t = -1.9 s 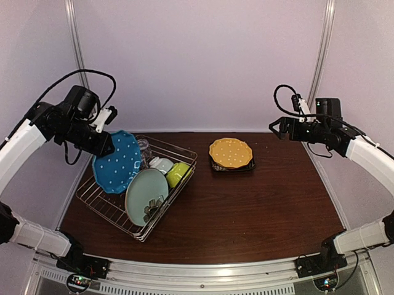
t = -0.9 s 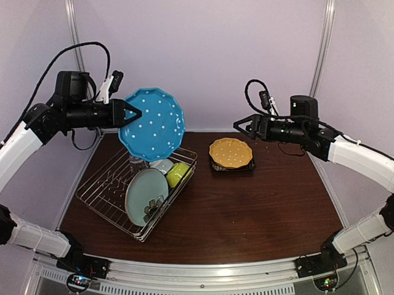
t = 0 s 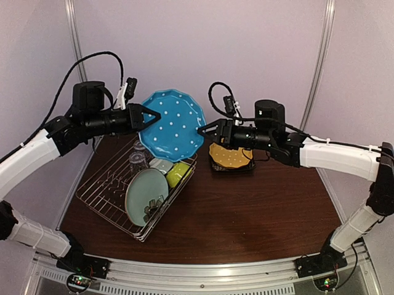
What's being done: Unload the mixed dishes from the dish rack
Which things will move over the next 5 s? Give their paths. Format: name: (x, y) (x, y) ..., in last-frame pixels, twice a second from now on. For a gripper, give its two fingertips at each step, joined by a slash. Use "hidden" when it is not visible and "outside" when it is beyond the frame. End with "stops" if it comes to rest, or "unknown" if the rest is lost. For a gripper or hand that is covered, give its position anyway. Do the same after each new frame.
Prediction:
blue polka-dot plate: (172, 125) (173, 123) (174, 121) (177, 127) (213, 127) (234, 130) (233, 139) (232, 143) (232, 147) stops
left gripper: (161, 116)/(159, 115) (162, 114)/(160, 114) (163, 113)/(161, 112) (164, 106)/(159, 105) (160, 102)/(155, 102) (156, 100)/(152, 100) stops
right gripper: (197, 130)/(199, 129) (197, 129)/(199, 128) (196, 128)/(198, 127) (201, 132)/(202, 131) (233, 133)/(235, 133) (251, 136)/(252, 138) (250, 143)/(251, 145) (248, 148)/(249, 150) (246, 151)/(248, 153) (246, 153)/(248, 155) (247, 149)/(249, 152)

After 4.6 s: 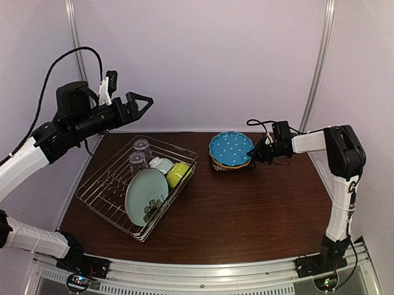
left gripper: (153, 100)/(150, 100) (153, 100)/(150, 100) (153, 100)/(150, 100) (152, 100)/(149, 100) (152, 101)/(149, 101) (151, 101)/(148, 101) (151, 101)/(148, 101) (151, 103)/(148, 103) (144, 123)/(140, 121) (138, 154)/(135, 150) (142, 181)/(140, 176)
right gripper: (246, 153)/(248, 155) (247, 149)/(249, 151) (248, 145)/(250, 148) (250, 142)/(252, 146) (252, 143)/(254, 147) (252, 146)/(254, 149) (252, 147)/(253, 150) (250, 147)/(252, 150) (252, 133)/(255, 135) (256, 119)/(261, 119) (260, 116)/(265, 115)

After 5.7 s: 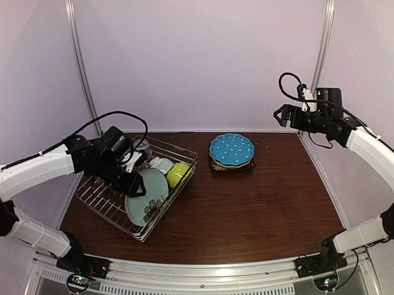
pale green flower plate: (147, 197) (145, 197) (139, 179) (140, 158) (146, 139) (162, 134) (172, 138) (176, 136) (179, 137) (193, 135) (233, 131)
left gripper: (145, 194)/(144, 189) (139, 193)/(139, 191) (133, 175)/(132, 173) (132, 154)/(131, 152) (137, 136)/(135, 135) (152, 131)/(150, 131) (160, 136)/(159, 135) (164, 134)/(163, 134) (165, 133)/(162, 133) (165, 123)/(160, 121) (161, 120)/(156, 120)
right gripper: (273, 115)/(278, 112) (279, 116)/(284, 113) (279, 115)/(283, 113) (264, 121)/(269, 119) (240, 131)/(244, 130) (212, 142)/(215, 140) (199, 142)/(202, 140) (197, 137)/(200, 136) (200, 138)/(202, 138) (214, 138)/(216, 138) (249, 136)/(250, 137)

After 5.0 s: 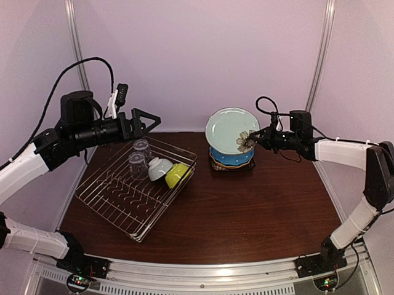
pale green flower plate: (233, 131) (233, 136) (233, 142) (234, 145) (234, 146) (235, 148) stops
left gripper: (161, 120)/(156, 120) (160, 120)/(156, 120) (160, 119)/(155, 119) (159, 120)/(155, 120) (158, 121)/(153, 121) (157, 122)/(152, 122) (156, 121)/(151, 121) (156, 134)/(152, 132) (143, 146)/(141, 140) (144, 162)/(140, 153) (151, 174)/(151, 161)
right gripper: (249, 135)/(250, 136) (248, 140)/(249, 141) (248, 144)/(249, 146) (247, 144)/(249, 146) (249, 142)/(250, 145) (252, 143)/(253, 146) (255, 143)/(257, 145) (256, 127)/(260, 128) (260, 108)/(264, 108) (265, 109)/(269, 108) (272, 106)/(276, 105)

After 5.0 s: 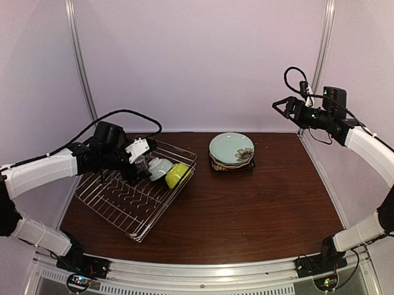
small pale ceramic bowl: (161, 168) (161, 168) (161, 168) (162, 165) (164, 163) (162, 159) (162, 141) (172, 127) (183, 113) (190, 104) (192, 98)
left gripper: (150, 174)/(150, 160) (157, 178)/(159, 162) (164, 179)/(166, 162) (166, 175)/(169, 158) (167, 174)/(170, 157) (166, 169)/(168, 153) (161, 151)/(164, 135) (170, 137)/(163, 121) (178, 124)/(168, 108) (184, 116)/(173, 100) (185, 111)/(175, 96)
right gripper: (272, 106)/(276, 105) (275, 104)/(279, 103) (276, 103)/(280, 103) (277, 103)/(280, 103) (277, 103)/(281, 103) (277, 103)/(281, 102) (274, 102)/(278, 101) (253, 105)/(258, 104) (230, 112)/(235, 110) (213, 111)/(219, 109) (206, 98)/(211, 96)

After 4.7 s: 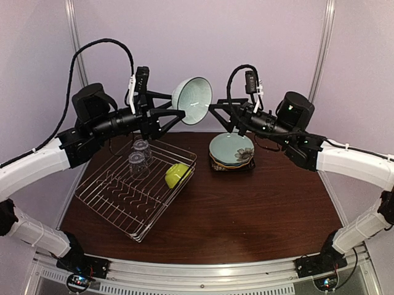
small pale ceramic bowl: (192, 101) (194, 98) (196, 99) (210, 97) (242, 107) (274, 127) (272, 137) (269, 147) (269, 151) stops
left gripper: (185, 114)/(175, 98) (187, 111)/(176, 97) (189, 111)/(179, 98) (190, 111)/(179, 98) (187, 109)/(172, 99) (182, 106)/(163, 102) (178, 112)/(158, 109) (178, 114)/(159, 112) (178, 119)/(159, 115) (168, 135)/(154, 128) (159, 159)/(151, 146)
right gripper: (208, 108)/(214, 105) (207, 96)/(211, 94) (207, 95)/(211, 94) (220, 94)/(223, 94) (252, 108)/(255, 108) (284, 131)/(286, 131) (280, 138)/(282, 140) (277, 147)/(279, 149) (275, 149)/(279, 152) (274, 140)/(281, 143) (273, 126)/(283, 128)

